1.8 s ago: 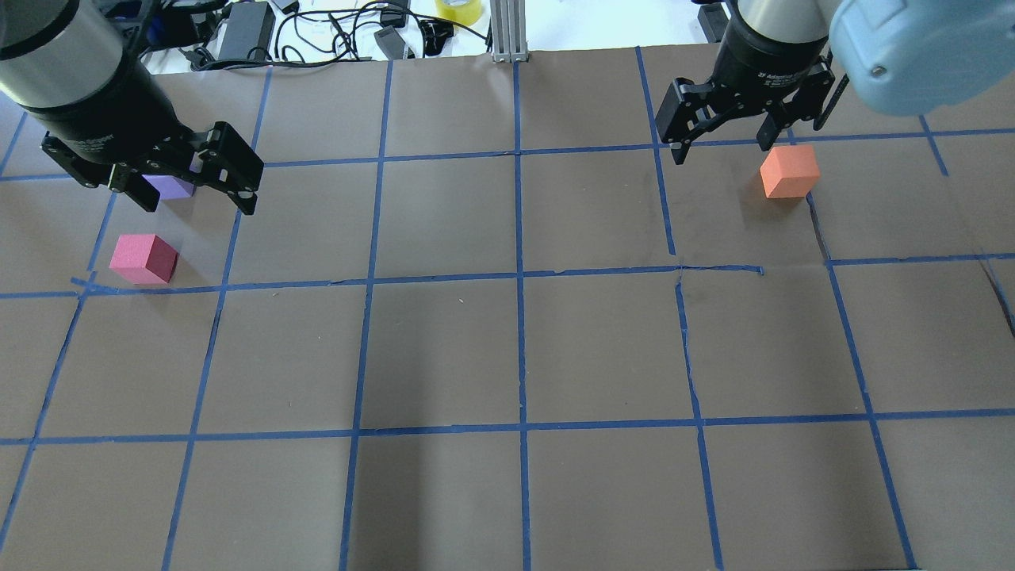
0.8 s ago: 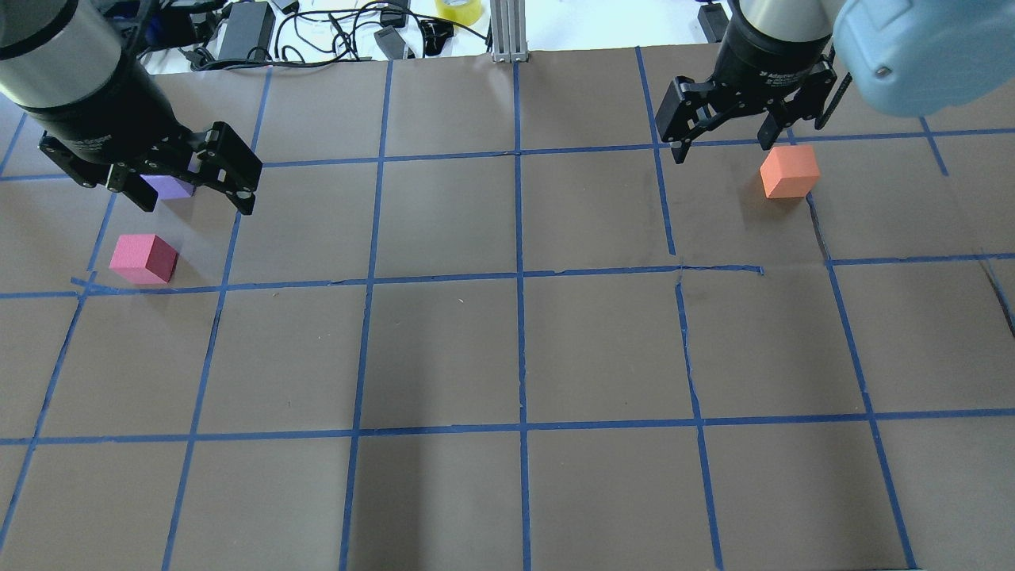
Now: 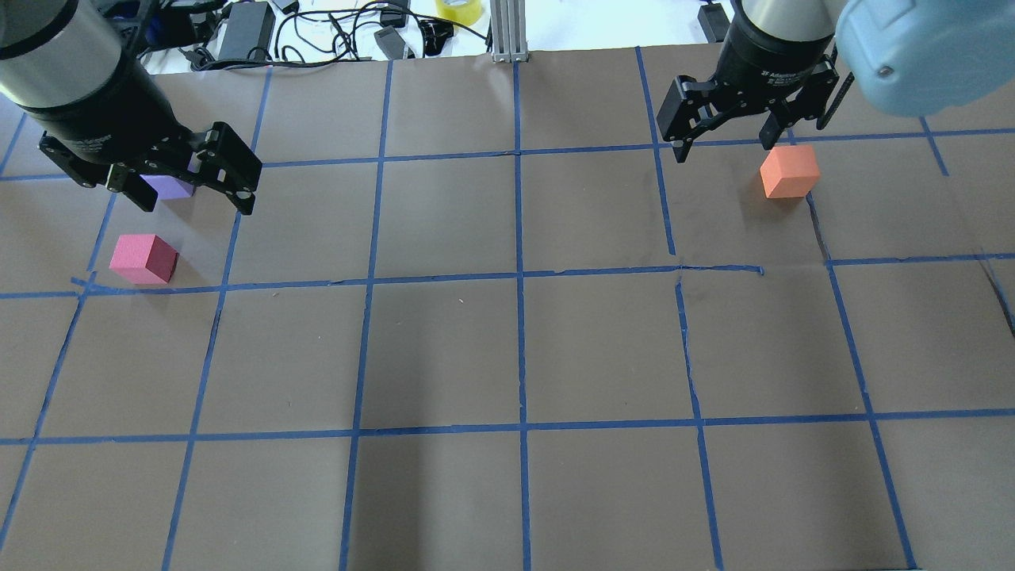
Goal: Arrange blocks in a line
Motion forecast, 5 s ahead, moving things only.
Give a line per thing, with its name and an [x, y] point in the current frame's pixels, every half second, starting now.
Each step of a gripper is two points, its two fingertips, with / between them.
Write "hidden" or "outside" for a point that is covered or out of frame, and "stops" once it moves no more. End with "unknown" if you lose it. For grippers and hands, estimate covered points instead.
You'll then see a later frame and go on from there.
orange block: [788, 171] [788, 171] [788, 171] [788, 171] [788, 171] [788, 171] [788, 171] [788, 171] [736, 169] [672, 166] [606, 165]
robot's right gripper: [682, 155]/[761, 144] [681, 152]/[760, 141] [708, 147]/[787, 138] [782, 139]/[856, 126] [822, 127]/[886, 112] [795, 146]/[852, 138] [779, 156]/[834, 152] [770, 166]/[823, 165] [776, 160]/[810, 159] [717, 135]/[753, 132] [592, 159]/[627, 160]

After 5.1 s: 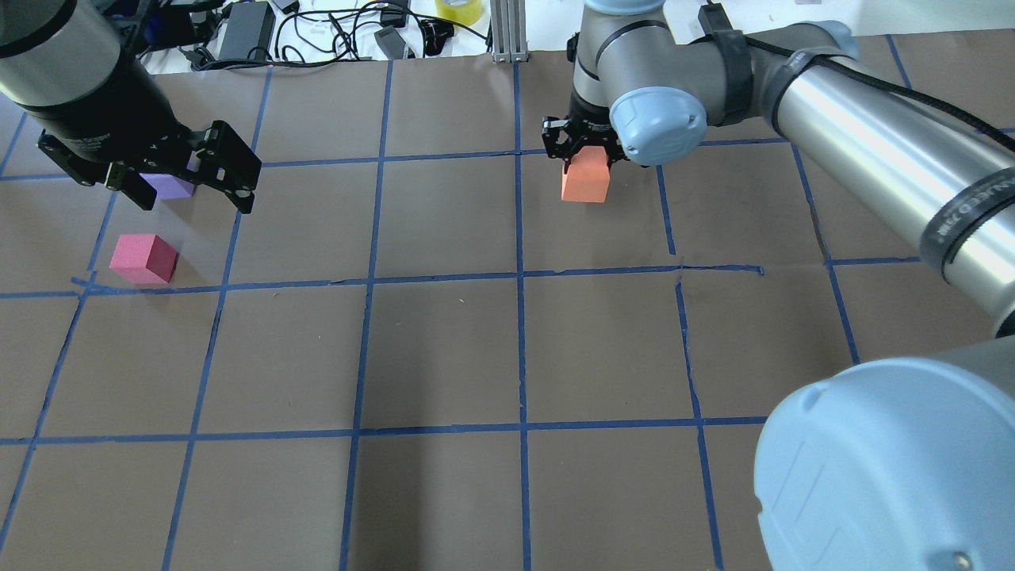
orange block: [585, 174] [521, 213] [501, 233] stops
robot's left gripper: [157, 203]/[246, 205] [157, 203]/[246, 205] [157, 203]/[247, 205] [158, 203]/[247, 204] [173, 202]/[260, 202] [176, 202]/[262, 203] [175, 203]/[262, 203] [176, 203]/[263, 202] [244, 167]/[320, 161] [378, 159]/[440, 156] [443, 192]/[497, 192]
robot's right gripper: [570, 168]/[605, 170] [502, 210]/[536, 210] [489, 228]/[521, 228] [487, 233]/[519, 233] [474, 222]/[526, 223] [498, 182]/[559, 184] [606, 133]/[677, 130] [671, 109]/[746, 110] [673, 109]/[749, 109] [675, 120]/[754, 120] [679, 132]/[758, 131]

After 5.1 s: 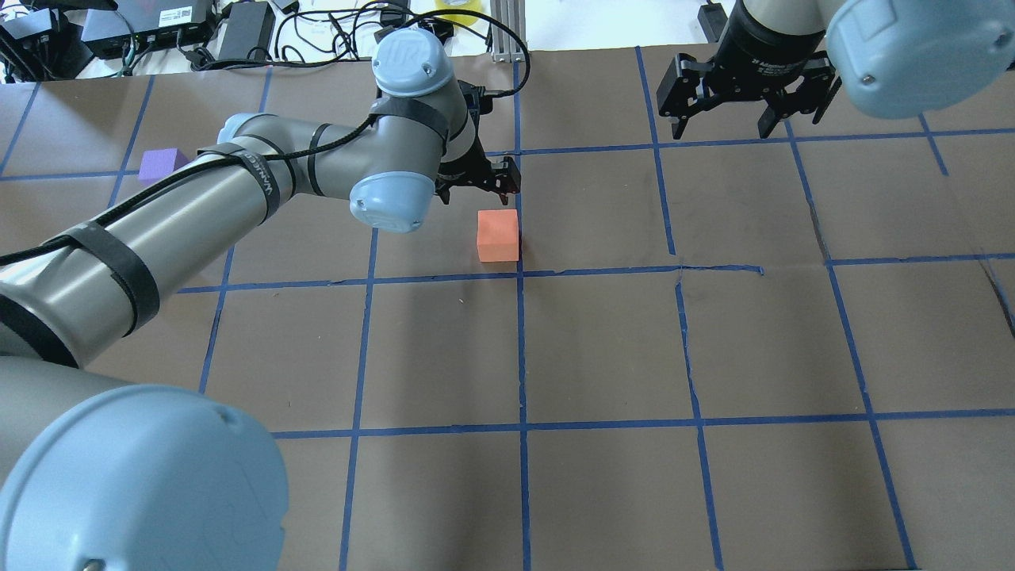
orange block: [498, 235] [498, 235] [497, 234] [489, 227] [399, 199] [319, 182] [278, 175] [230, 168] [181, 160] [171, 173] [161, 185]
robot's left gripper: [449, 198]/[503, 198] [466, 216]/[519, 214] [475, 228]/[523, 221] [475, 219]/[504, 214] [390, 194]/[420, 189] [309, 178]/[339, 172] [266, 169]/[297, 164] [210, 154]/[240, 150] [169, 151]/[198, 149] [134, 174]/[162, 173] [137, 186]/[164, 184]

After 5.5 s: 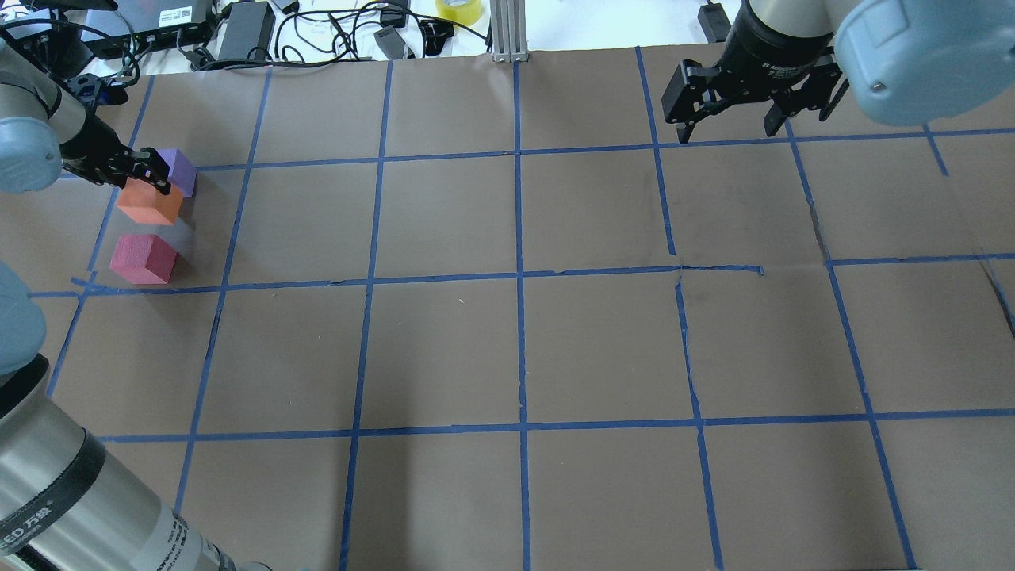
robot's left gripper: [140, 191]/[167, 190] [143, 198]/[169, 196] [143, 201]/[170, 199] [141, 203]/[168, 202] [134, 203]/[171, 202] [114, 190]/[165, 187] [92, 160]/[151, 160] [160, 136]/[227, 134] [255, 149]/[328, 141] [266, 152]/[339, 143] [265, 154]/[338, 145]

